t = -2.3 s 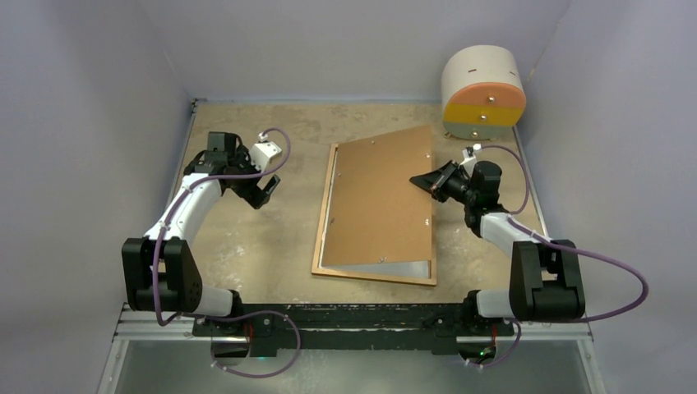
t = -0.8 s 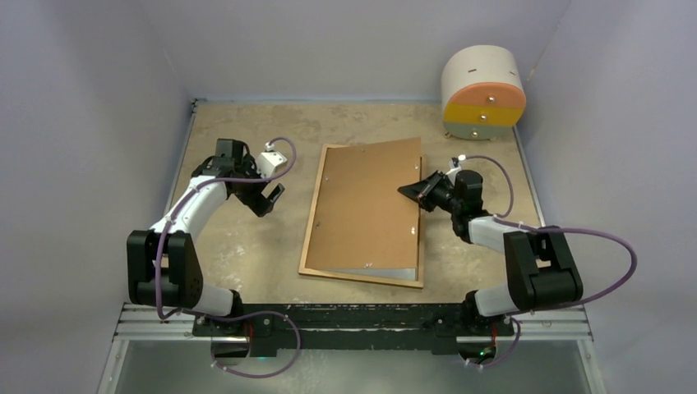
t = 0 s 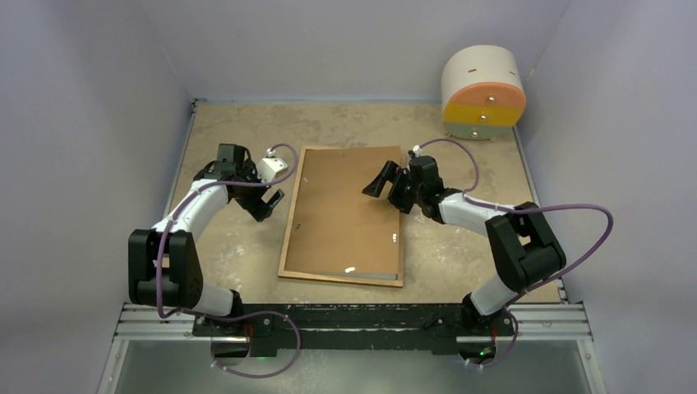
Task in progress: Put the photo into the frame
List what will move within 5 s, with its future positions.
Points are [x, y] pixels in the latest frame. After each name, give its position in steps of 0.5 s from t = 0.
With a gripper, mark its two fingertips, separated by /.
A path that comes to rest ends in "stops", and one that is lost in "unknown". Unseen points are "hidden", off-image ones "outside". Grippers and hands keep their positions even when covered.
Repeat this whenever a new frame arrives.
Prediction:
robot's left gripper: [250, 193]/[270, 214] [250, 193]/[270, 214] [254, 195]/[273, 216] [270, 206]/[282, 220] [281, 217]/[287, 224] [286, 221]/[289, 225] [288, 214]/[293, 222] [291, 220]/[294, 223] stops
robot's right gripper: [364, 191]/[384, 202] [375, 193]/[402, 201] [377, 183]/[404, 189] [354, 220]/[369, 221] [327, 226]/[335, 227] [304, 229]/[311, 230] [303, 230]/[310, 231] [298, 230]/[305, 230] [295, 227]/[301, 228] stops

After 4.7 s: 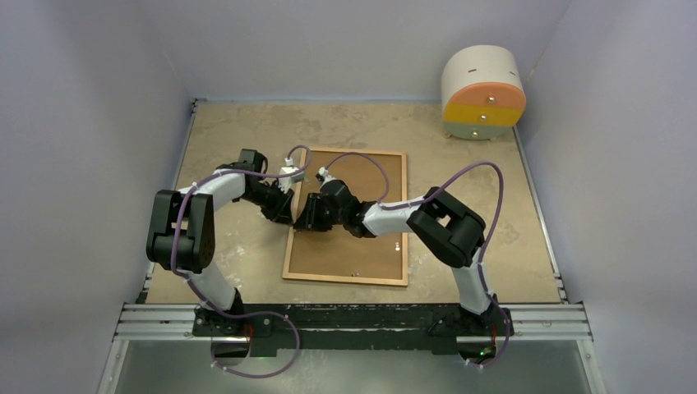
robot's left gripper: [292, 221]/[293, 223] [291, 221]/[292, 222] [291, 221]/[292, 222] [291, 221]/[292, 222] [291, 221]/[292, 222] [291, 221]/[292, 222] [291, 220]/[292, 221] [288, 193]/[294, 196] [294, 198]/[296, 199] stops
robot's right gripper: [294, 227]/[299, 228] [294, 227]/[298, 226] [297, 222]/[300, 222] [293, 224]/[295, 224] [297, 221]/[300, 221] [294, 227]/[296, 227] [297, 223]/[300, 223] [313, 182]/[321, 184] [308, 183]/[314, 184] stops

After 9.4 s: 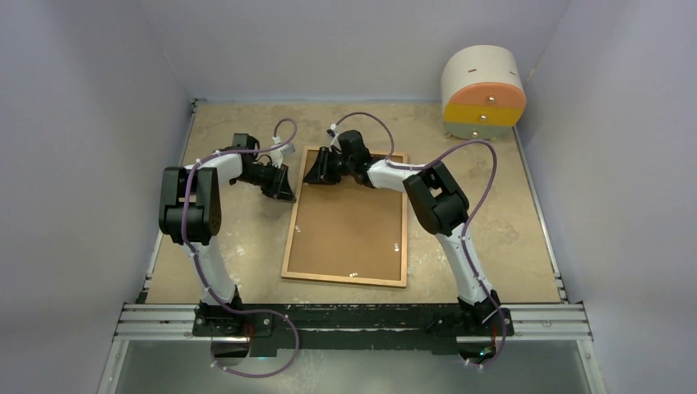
robot's left gripper: [294, 199]/[296, 200] [294, 199]/[296, 200] [294, 199]/[296, 200] [294, 199]/[296, 200] [295, 199]/[296, 200] [295, 199]/[296, 200] [295, 199]/[296, 200] [295, 199]/[296, 200] [295, 199]/[296, 200] [266, 188]/[278, 193] [223, 187]/[237, 192]
robot's right gripper: [304, 181]/[309, 182] [303, 181]/[307, 182] [305, 184]/[310, 185] [303, 181]/[308, 182] [303, 180]/[307, 182] [302, 179]/[306, 182] [301, 178]/[305, 181] [300, 179]/[304, 185] [300, 183]/[304, 188] [289, 178]/[296, 180] [279, 186]/[283, 186]

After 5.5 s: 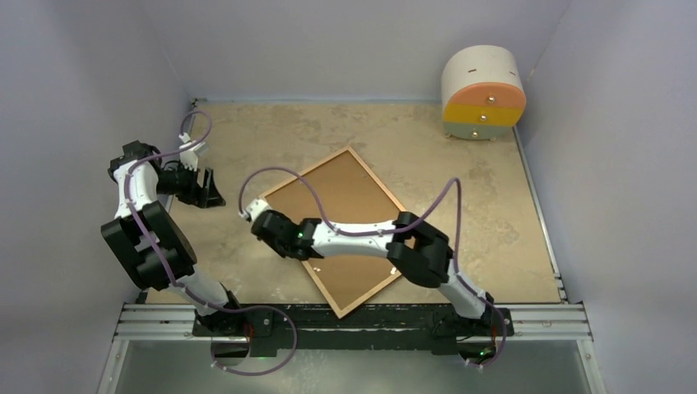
wooden picture frame: [344, 226] [353, 221] [360, 217] [360, 216] [355, 209] [347, 208] stops
brown backing board: [344, 226] [353, 221] [360, 217] [360, 216] [355, 209] [347, 208] stops
robot's left gripper: [209, 195]/[225, 201] [234, 194]/[249, 202] [282, 183]/[291, 189] [289, 187]/[295, 191] [277, 212]/[283, 219] [275, 227]/[280, 234] [268, 206]/[273, 208] [273, 210]/[274, 210] stops
robot's right gripper: [283, 238]/[283, 238] [303, 263]/[323, 241] [395, 230]/[423, 242] [402, 246]/[428, 263] [400, 211]/[425, 225] [392, 176]/[418, 187] [347, 166]/[366, 173] [286, 213]/[300, 217] [278, 213]/[289, 217] stops

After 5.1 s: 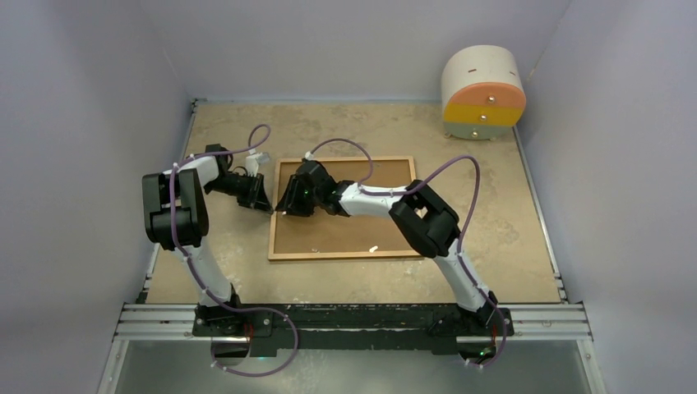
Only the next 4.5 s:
robot's right gripper: [278, 209]/[286, 212] [274, 209]/[281, 212] [280, 201]/[287, 204] [275, 208]/[282, 209] [272, 211]/[279, 212] [294, 174]/[307, 177] [311, 169]/[323, 172] [313, 170]/[321, 172] [310, 166]/[317, 169] [309, 163]/[315, 165]

